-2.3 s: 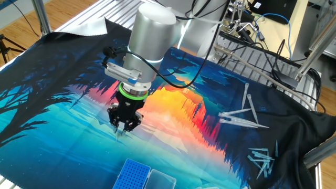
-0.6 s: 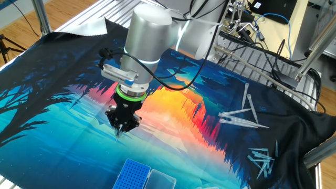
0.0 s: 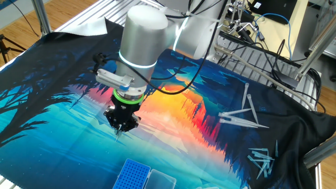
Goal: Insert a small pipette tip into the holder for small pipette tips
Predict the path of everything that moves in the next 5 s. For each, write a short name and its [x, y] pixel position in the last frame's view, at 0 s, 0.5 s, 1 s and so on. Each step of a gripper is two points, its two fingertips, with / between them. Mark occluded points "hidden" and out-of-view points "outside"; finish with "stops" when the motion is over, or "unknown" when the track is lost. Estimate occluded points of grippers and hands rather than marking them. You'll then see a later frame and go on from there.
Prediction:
small clear pipette tip: [117, 137] [118, 137] [119, 135] [123, 135] [128, 136] [133, 138] [136, 138] [137, 139] [137, 140] [137, 142] [137, 145]
gripper: [118, 134]/[118, 134] [119, 133]/[118, 133] [121, 133]/[121, 133] [124, 135]/[124, 135] [129, 137]/[129, 137] [134, 138]/[133, 138] [137, 139]/[136, 139] [139, 140]/[138, 140] [140, 141]/[140, 141] [138, 144]/[138, 144] [139, 145]/[138, 145]

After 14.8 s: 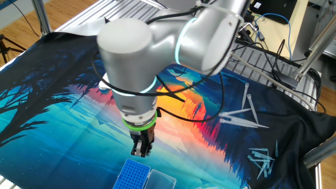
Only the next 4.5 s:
small clear pipette tip: [141, 151] [142, 152] [144, 153] [146, 154] [149, 154] [152, 153] [151, 156] stops
gripper: [146, 153]/[147, 152] [149, 154]/[149, 153] [150, 156]/[150, 155] [151, 155]/[152, 154] [153, 155]/[154, 155] [158, 154]/[158, 153] stops

